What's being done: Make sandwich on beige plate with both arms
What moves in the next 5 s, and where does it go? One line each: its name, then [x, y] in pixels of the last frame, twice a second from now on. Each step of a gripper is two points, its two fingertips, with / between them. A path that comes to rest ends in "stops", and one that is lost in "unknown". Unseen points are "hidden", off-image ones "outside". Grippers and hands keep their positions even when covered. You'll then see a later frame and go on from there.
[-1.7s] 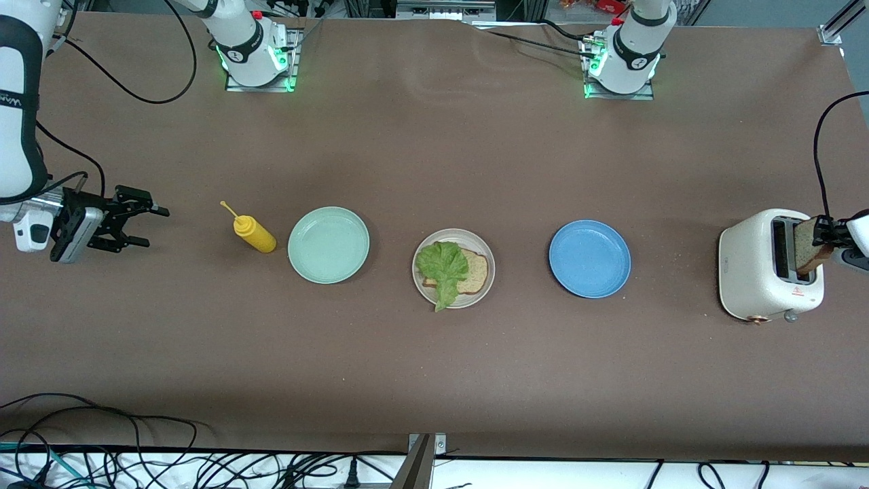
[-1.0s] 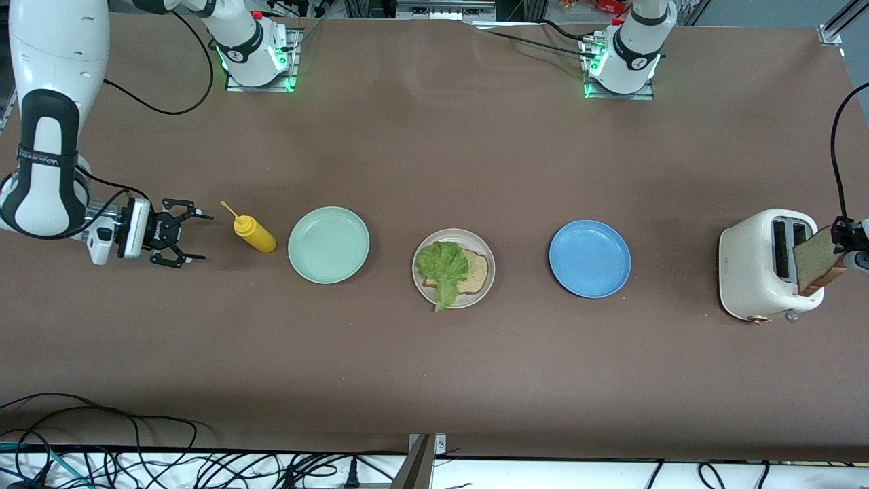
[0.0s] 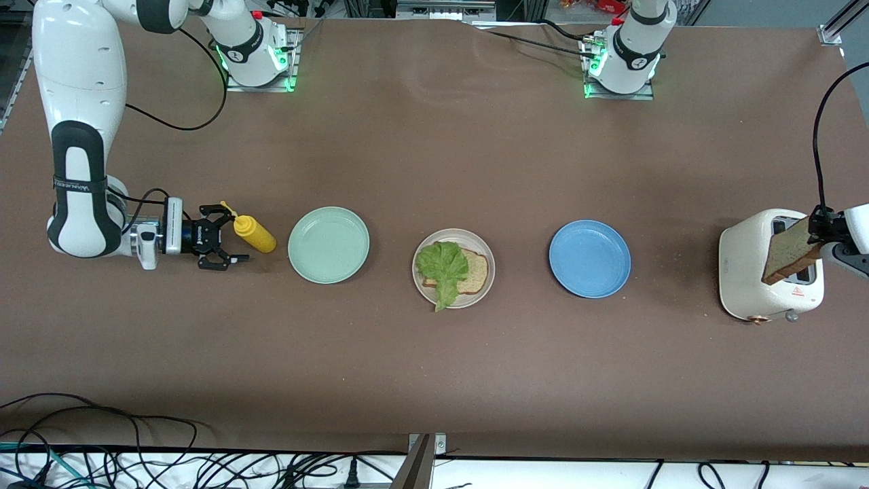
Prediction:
yellow mustard bottle: [253, 232] [254, 234] [255, 236] [264, 248] [289, 251] [311, 229] [332, 213] [350, 216] [368, 219] [369, 219] [350, 232]
toasted bread slice: [792, 251] [792, 251] [792, 250] [792, 250] [790, 250] [786, 251] [783, 251] [782, 251] [781, 250] [780, 250] [774, 247]
robot's right gripper: [249, 255]/[248, 220] [263, 244]/[261, 218] [266, 243]/[265, 233] [271, 253]/[271, 251] [296, 253]/[296, 251] [325, 240]/[326, 238] [332, 232]/[333, 230] [346, 229]/[346, 227] [364, 228]/[364, 226] [366, 228]/[367, 226] [351, 241]/[352, 239]

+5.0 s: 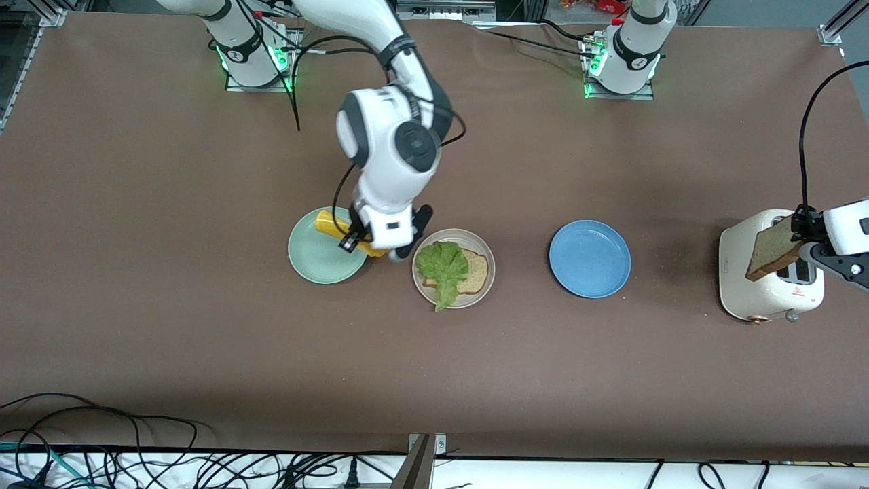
yellow mustard bottle: [349, 232] [335, 249] [289, 266] [272, 258] [255, 249] [249, 237] [254, 233] stops
toasted bread slice: [774, 247] [748, 241] [677, 227] [601, 230] [525, 234] [467, 249] [448, 256] [441, 257] [439, 258] [445, 263] [453, 269]
robot's left gripper: [795, 237]/[800, 239] [768, 232]/[772, 234] [687, 221]/[691, 223] [599, 216]/[602, 218] [526, 224]/[529, 225] [475, 247]/[478, 247] [455, 254]/[458, 253] [448, 253]/[451, 253] [450, 255]/[452, 254] [454, 262]/[457, 262] [468, 276]/[482, 275]
robot's right gripper: [350, 242]/[351, 240] [330, 257]/[332, 255] [287, 266]/[288, 265] [265, 253]/[266, 251] [255, 249]/[256, 247] [260, 238]/[259, 236] [266, 234]/[266, 232] [271, 237]/[271, 234] [261, 252]/[259, 224] [211, 258]/[207, 221] [186, 259]/[183, 220]

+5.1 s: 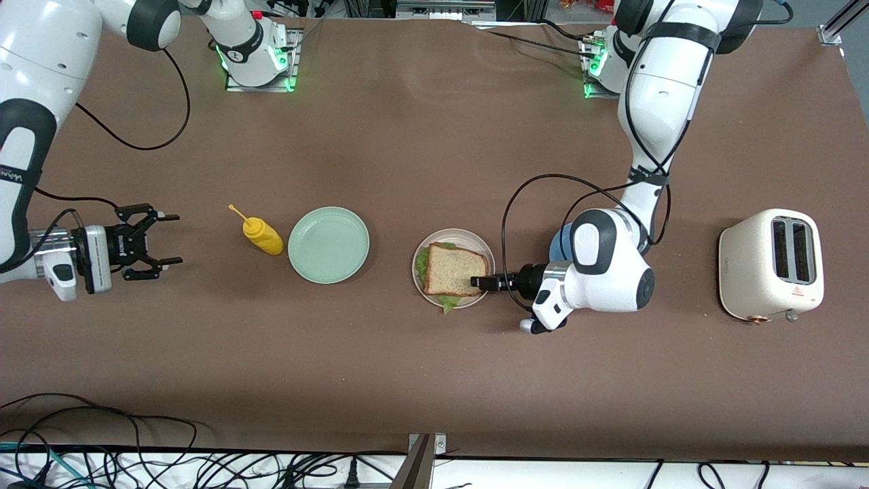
robot's left gripper: [472, 280]/[491, 278] [484, 286]/[511, 284] [521, 275]/[555, 281] [573, 261]/[611, 269] [631, 261]/[674, 267] [669, 249]/[716, 252] [700, 215]/[751, 217] [722, 180]/[775, 182] [716, 188]/[768, 190] [710, 183]/[762, 186] [711, 182]/[764, 185]
robot's right gripper: [181, 257]/[179, 218] [150, 239]/[158, 201] [104, 215]/[135, 183] [102, 193]/[150, 177] [60, 172]/[116, 164] [39, 146]/[92, 143] [44, 156]/[100, 158] [41, 158]/[97, 160] stops

